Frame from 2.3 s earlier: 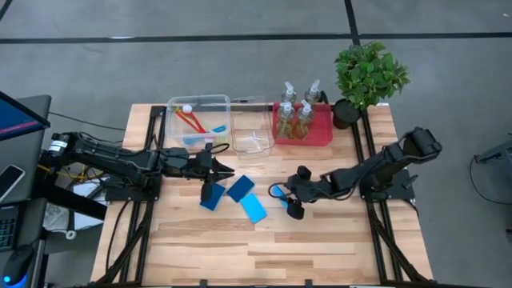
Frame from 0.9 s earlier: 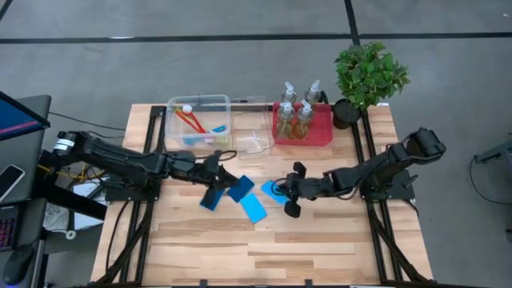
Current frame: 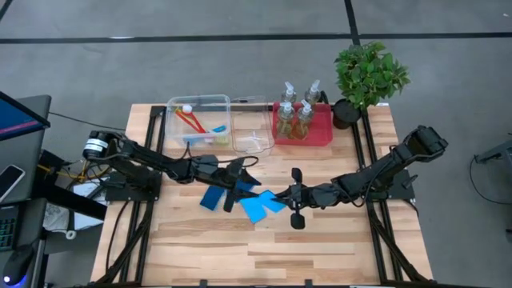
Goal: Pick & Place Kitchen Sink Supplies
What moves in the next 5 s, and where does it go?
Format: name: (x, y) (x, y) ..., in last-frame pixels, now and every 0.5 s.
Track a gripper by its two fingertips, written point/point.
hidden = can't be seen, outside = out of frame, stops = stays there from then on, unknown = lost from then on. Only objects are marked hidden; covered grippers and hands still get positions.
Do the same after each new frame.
light blue sponge: (271, 201) (271, 200) (272, 200) (269, 188) (263, 167) (245, 127) (242, 124) (254, 122) stops
left gripper: (259, 195)/(262, 185) (266, 198)/(268, 190) (266, 196)/(267, 193) (264, 185)/(265, 182) (257, 166)/(257, 164) (239, 129)/(238, 126) (239, 124)/(236, 119) (243, 137)/(238, 128) (242, 175)/(241, 162) (238, 202)/(240, 178) (238, 202)/(240, 177)
right gripper: (270, 199)/(274, 195) (270, 198)/(274, 194) (270, 198)/(274, 194) (278, 197)/(282, 188) (284, 195)/(288, 183) (282, 190)/(286, 180) (281, 190)/(285, 180) (281, 190)/(284, 180) (279, 195)/(281, 185) (271, 210)/(270, 199) (265, 215)/(264, 206)

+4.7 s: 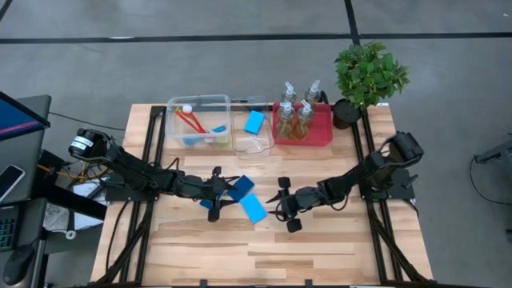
light blue sponge: (253, 208) (253, 208) (253, 208) (253, 208) (252, 207) (253, 204) (254, 204) (254, 201) (254, 197) (254, 192) (254, 187)
left gripper: (238, 202)/(240, 178) (238, 202)/(240, 177) (238, 202)/(240, 176) (238, 202)/(240, 176) (239, 201)/(240, 176) (240, 201)/(239, 175) (240, 201)/(239, 175) (240, 200)/(239, 173) (241, 198)/(238, 171) (242, 192)/(240, 171) (243, 185)/(242, 171)
right gripper: (267, 212)/(266, 202) (264, 218)/(262, 209) (262, 217)/(261, 208) (262, 217)/(261, 209) (263, 215)/(261, 208) (263, 213)/(261, 207) (263, 210)/(262, 206) (263, 208)/(262, 205) (262, 206)/(262, 202) (262, 202)/(261, 198) (261, 198)/(260, 194)

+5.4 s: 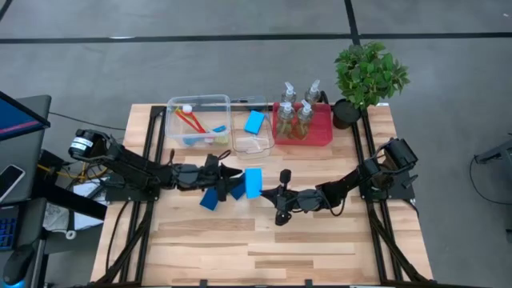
light blue sponge: (254, 182) (254, 181) (254, 180) (255, 180) (256, 181) (257, 181) (256, 169) (252, 145) (250, 134) (250, 134) (255, 145)
left gripper: (244, 180)/(243, 171) (248, 181)/(246, 172) (255, 184)/(252, 176) (260, 185)/(257, 179) (260, 184)/(258, 181) (260, 182)/(258, 180) (259, 169)/(257, 167) (255, 144)/(253, 142) (252, 133)/(250, 131) (252, 133)/(250, 131) (255, 139)/(250, 133)

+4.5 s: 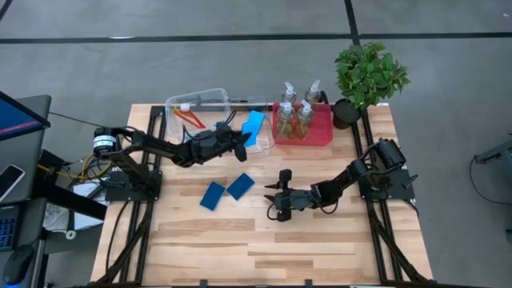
light blue sponge: (250, 134) (255, 145) stops
dark blue sponge: (241, 186) (241, 186) (241, 186) (241, 186) (241, 186) (241, 186) (240, 186) (239, 186) (239, 187) (241, 196) (242, 198)
left gripper: (252, 133)/(250, 131) (255, 139)/(250, 133) (258, 157)/(254, 147) (248, 193)/(246, 181) (241, 205)/(240, 192) (236, 200)/(235, 187) (233, 197)/(232, 185) (232, 196)/(231, 185) (232, 196)/(230, 186) (231, 198)/(233, 187) (233, 202)/(235, 193)
right gripper: (264, 195)/(264, 186) (264, 195)/(264, 186) (262, 199)/(262, 190) (259, 196)/(260, 186) (256, 192)/(257, 183) (254, 189)/(254, 180) (251, 187)/(252, 178) (250, 186)/(251, 181) (251, 185)/(252, 182) (252, 192)/(253, 190) (253, 193)/(253, 190)

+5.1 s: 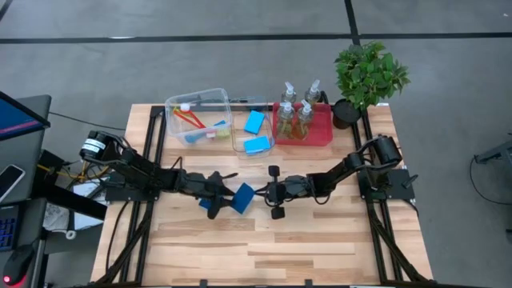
dark blue sponge: (242, 198) (242, 199) (243, 199) (245, 198) (248, 191) (254, 174) (246, 136) (246, 126) (250, 126) (260, 120) (262, 118)
left gripper: (233, 203)/(236, 194) (236, 204)/(237, 197) (238, 202)/(238, 199) (239, 202)/(239, 199) (241, 195)/(241, 192) (246, 179)/(246, 177) (241, 142)/(239, 140) (242, 133)/(240, 131) (245, 136)/(242, 132) (247, 141)/(242, 134) (240, 180)/(237, 168)

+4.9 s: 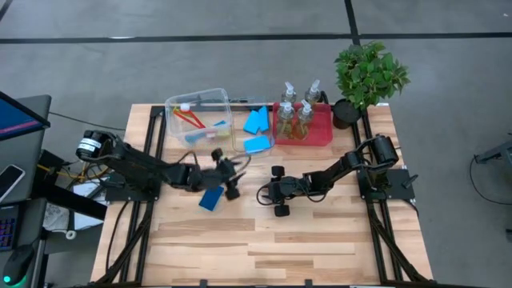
dark blue sponge: (211, 196) (211, 196) (211, 196) (211, 195) (225, 201) (233, 205) (238, 208) (242, 211) (250, 208) stops
left gripper: (246, 173)/(242, 162) (218, 207)/(218, 193) (209, 212)/(205, 199) (207, 209)/(204, 203) (219, 212)/(216, 208) (226, 215)/(224, 211) (230, 217)/(228, 213) (233, 220)/(231, 215) (240, 215)/(242, 200) (243, 213)/(248, 193) (242, 214)/(246, 196)
right gripper: (261, 196)/(260, 186) (261, 197)/(260, 187) (261, 197)/(260, 187) (261, 197)/(260, 187) (261, 197)/(260, 187) (260, 199)/(259, 188) (258, 203)/(257, 191) (256, 208)/(255, 195) (257, 209)/(255, 196) (259, 208)/(258, 198) (261, 205)/(260, 199)

